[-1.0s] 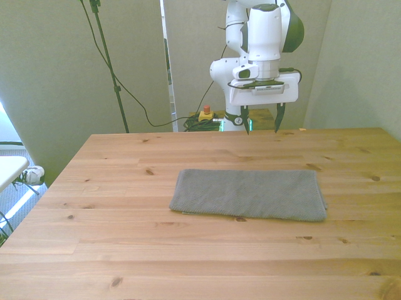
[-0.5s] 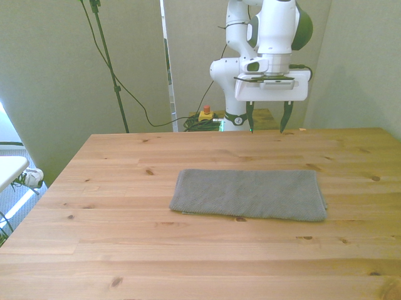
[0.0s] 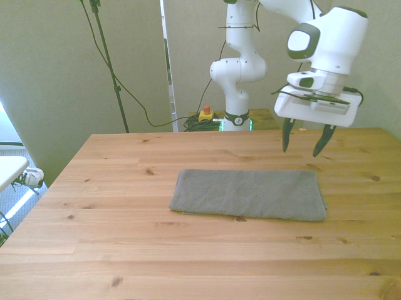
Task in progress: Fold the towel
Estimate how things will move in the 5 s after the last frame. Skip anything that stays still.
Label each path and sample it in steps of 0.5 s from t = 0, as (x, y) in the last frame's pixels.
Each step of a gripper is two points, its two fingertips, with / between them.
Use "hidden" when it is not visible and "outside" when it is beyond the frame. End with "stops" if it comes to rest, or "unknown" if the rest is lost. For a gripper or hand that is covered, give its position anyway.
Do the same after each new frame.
gray towel: (249, 194) (249, 194) (249, 194) (249, 194) (250, 193) (253, 192) (257, 190) (251, 187) (240, 182) (228, 177) (220, 180)
gripper: (286, 150)/(314, 155) (305, 176)/(331, 184) (300, 177)/(321, 189) (293, 176)/(313, 190) (291, 182)/(305, 191) (294, 185)/(302, 189) (305, 177)/(305, 177) (303, 167)/(303, 167) (285, 147)/(285, 147) (239, 131)/(239, 131) (207, 139)/(207, 139)

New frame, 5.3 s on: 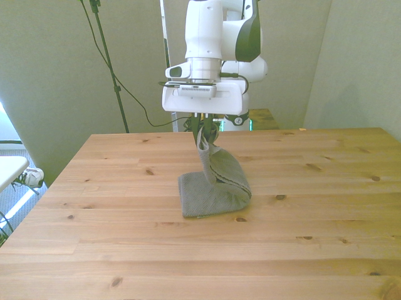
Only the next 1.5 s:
gray towel: (215, 183) (211, 187) stops
gripper: (201, 148)/(201, 148) (192, 155)/(192, 155) (184, 155)/(195, 156) (211, 125)/(234, 126)

